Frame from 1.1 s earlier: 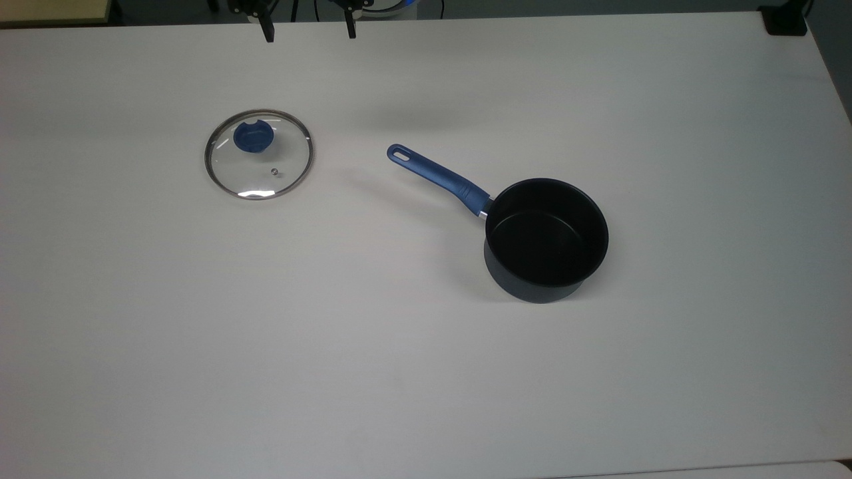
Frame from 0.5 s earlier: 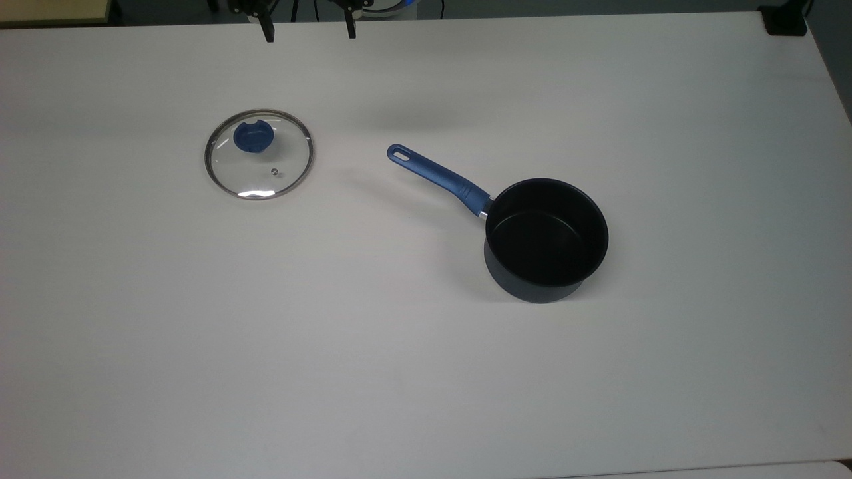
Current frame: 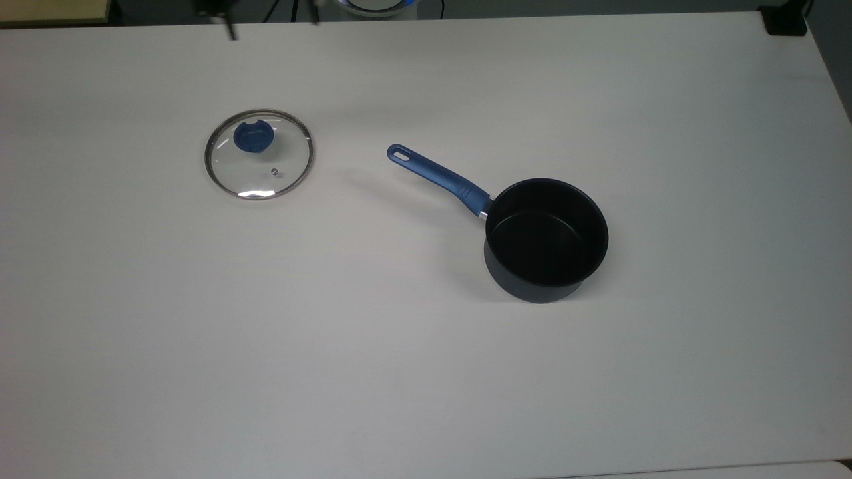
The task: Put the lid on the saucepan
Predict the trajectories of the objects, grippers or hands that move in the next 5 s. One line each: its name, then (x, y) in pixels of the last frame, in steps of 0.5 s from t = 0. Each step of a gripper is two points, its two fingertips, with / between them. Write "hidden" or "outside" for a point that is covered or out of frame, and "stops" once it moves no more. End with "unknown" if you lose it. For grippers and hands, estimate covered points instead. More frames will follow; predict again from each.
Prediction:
glass lid with blue knob: (258, 154) (258, 154) (258, 154) (259, 153) (264, 147) (346, 158) (507, 205) (546, 228) stops
black two-finger gripper: (234, 40)/(317, 25) (210, 98)/(279, 84) (219, 142)/(282, 133) (229, 148)/(277, 144) (238, 136)/(278, 138) (322, 140)/(366, 150) (486, 187)/(532, 200) (532, 214)/(572, 227) (518, 205)/(593, 226) (390, 110)/(472, 133) (280, 35)/(362, 50)

